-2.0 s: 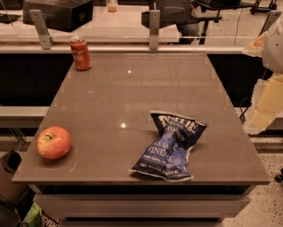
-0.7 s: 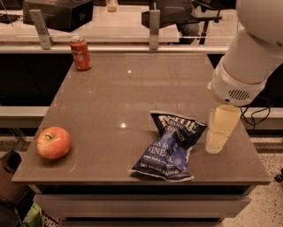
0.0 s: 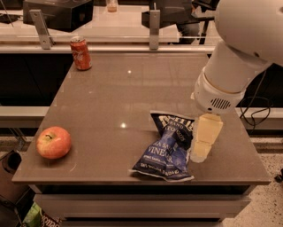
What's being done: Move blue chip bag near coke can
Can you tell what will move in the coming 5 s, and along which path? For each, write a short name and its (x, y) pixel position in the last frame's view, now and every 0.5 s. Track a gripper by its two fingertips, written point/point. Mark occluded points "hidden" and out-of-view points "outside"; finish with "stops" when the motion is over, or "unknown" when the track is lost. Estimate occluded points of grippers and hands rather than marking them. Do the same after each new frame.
blue chip bag: (169, 147) (169, 147) (168, 148) (161, 150) (157, 149) (157, 148) (157, 147) (159, 144) (164, 135) (166, 117) (168, 99)
white robot gripper with tan fingers: (197, 160)/(191, 97) (186, 169)/(180, 103) (170, 177)/(166, 112) (157, 180)/(155, 122) (150, 176)/(150, 126) (149, 170)/(151, 149) (149, 168)/(152, 154) (151, 165)/(153, 151) (156, 153)/(158, 141) (158, 135)/(161, 124) (159, 116)/(161, 106)

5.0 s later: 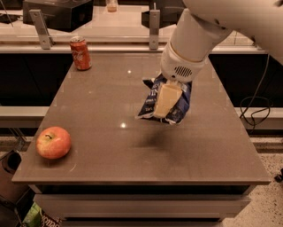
blue chip bag: (168, 99) (161, 82) (155, 65) (143, 57) (134, 55) (127, 54) (117, 53) (111, 53) (108, 53) (107, 55) (106, 55)
white robot gripper with tan fingers: (159, 116)/(161, 106) (153, 98)/(155, 89) (146, 81)/(149, 72) (135, 72)/(138, 64) (126, 70)/(129, 62) (120, 68)/(123, 61) (111, 67)/(114, 59) (105, 65)/(108, 58) (103, 65)/(106, 59) (101, 67)/(104, 60) (100, 67)/(103, 61)

